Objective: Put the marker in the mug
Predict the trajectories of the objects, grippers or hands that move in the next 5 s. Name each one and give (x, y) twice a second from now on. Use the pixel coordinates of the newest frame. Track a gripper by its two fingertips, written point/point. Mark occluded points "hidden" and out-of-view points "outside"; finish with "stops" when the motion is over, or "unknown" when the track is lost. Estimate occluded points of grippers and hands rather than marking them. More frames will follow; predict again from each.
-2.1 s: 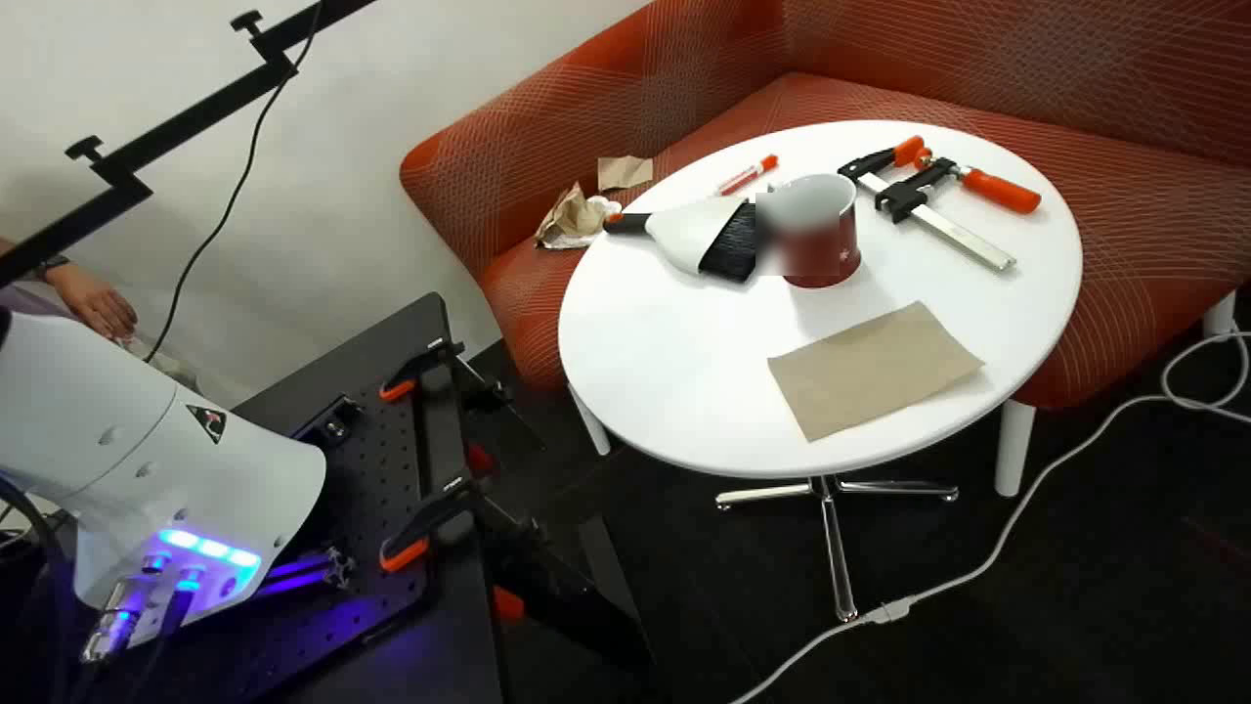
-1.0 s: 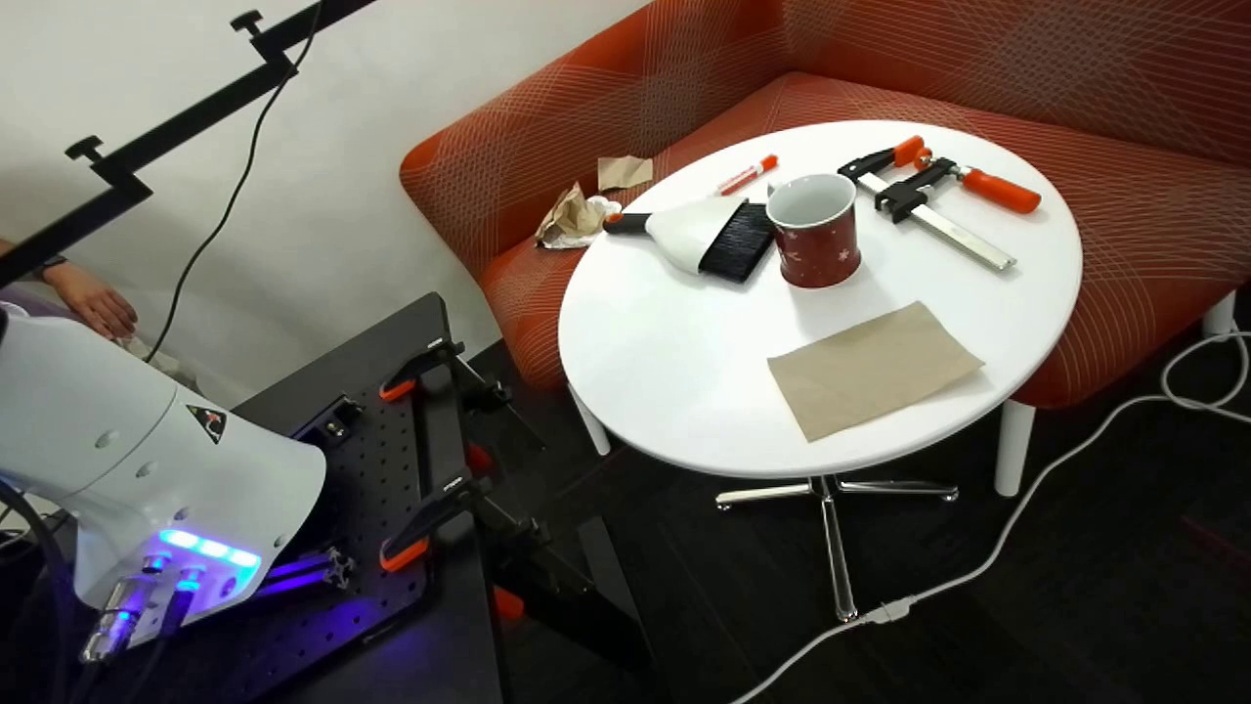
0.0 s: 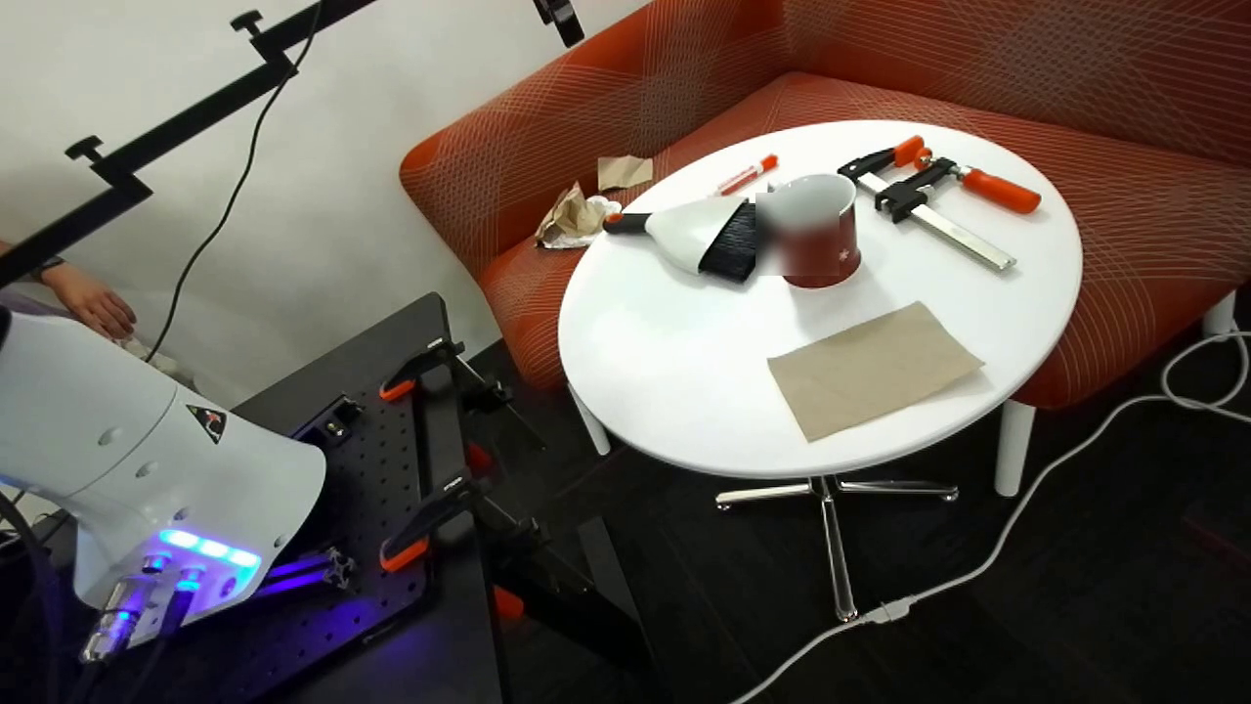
red and white marker: (749, 176) (749, 176) (749, 176) (749, 176) (749, 176) (749, 176) (749, 176) (749, 176) (749, 176) (747, 158) (740, 112)
gripper: (576, 38)/(553, 18) (576, 40)/(553, 20) (624, 61)/(596, 41) (686, 91)/(655, 72) (737, 111)/(704, 94) (760, 136)/(728, 119) (767, 156)/(735, 139) (774, 165)/(742, 148) (771, 170)/(753, 160) (767, 164)/(761, 160) (773, 96)/(767, 92)

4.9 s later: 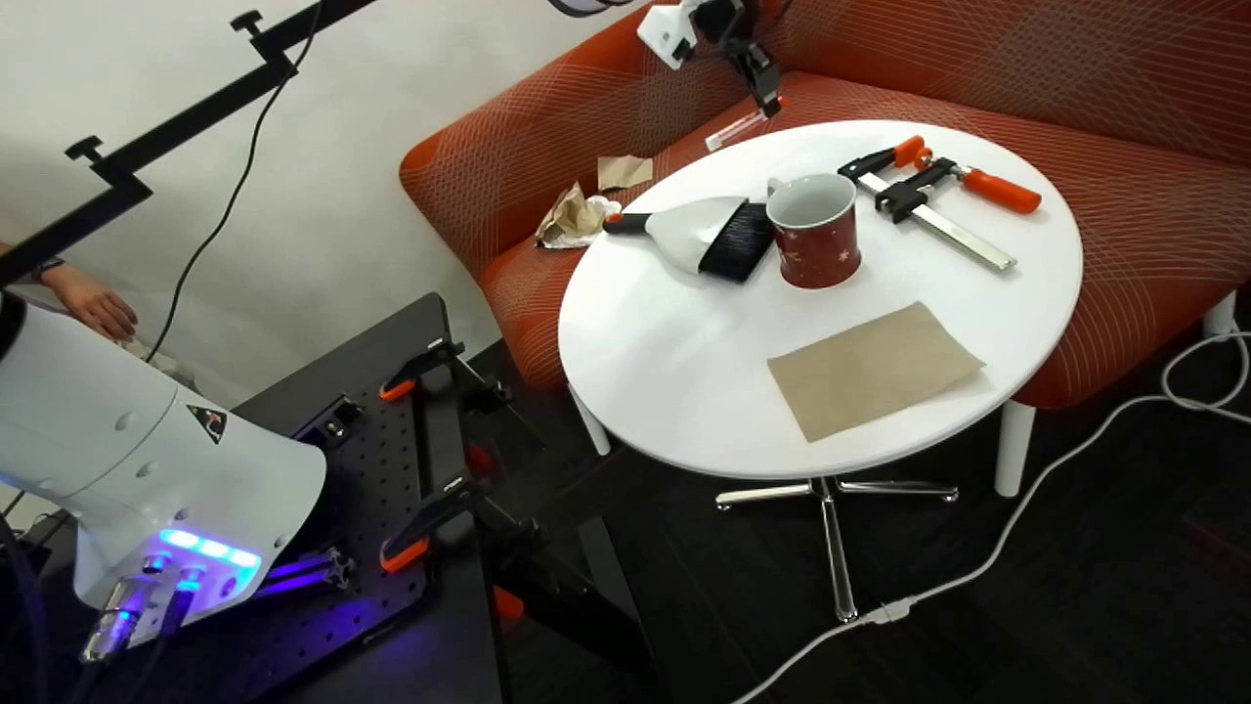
red and white marker: (743, 125) (717, 33) (623, 4) (617, 3) (645, 1) (690, 2) (732, 7) (774, 11) (797, 28) (804, 54) (811, 80)
gripper: (773, 110)/(767, 106) (750, 9)/(744, 7) outside outside outside outside outside outside outside outside (816, 53)/(825, 47)

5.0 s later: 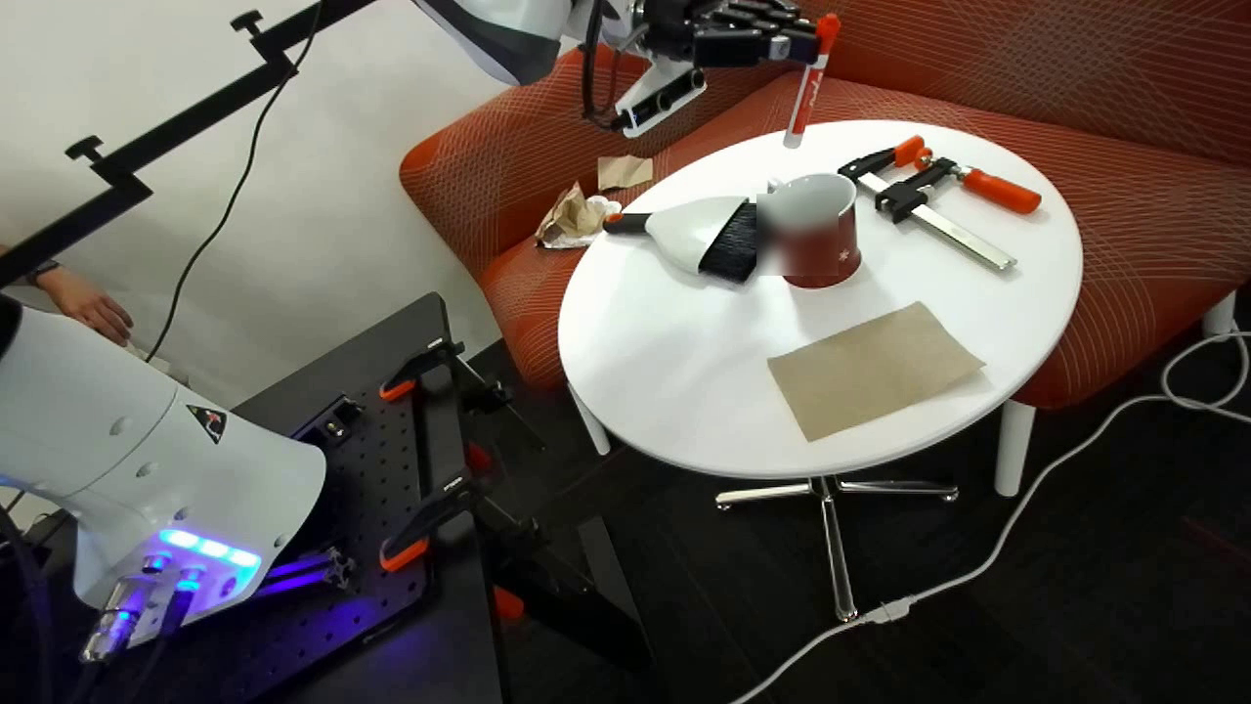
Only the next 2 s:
red and white marker: (811, 80) (819, 123) (821, 156) (824, 189) (815, 229)
gripper: (816, 53)/(825, 47) (824, 99)/(833, 91) (826, 133)/(834, 125) (824, 164)/(837, 154) (810, 148)/(848, 118)

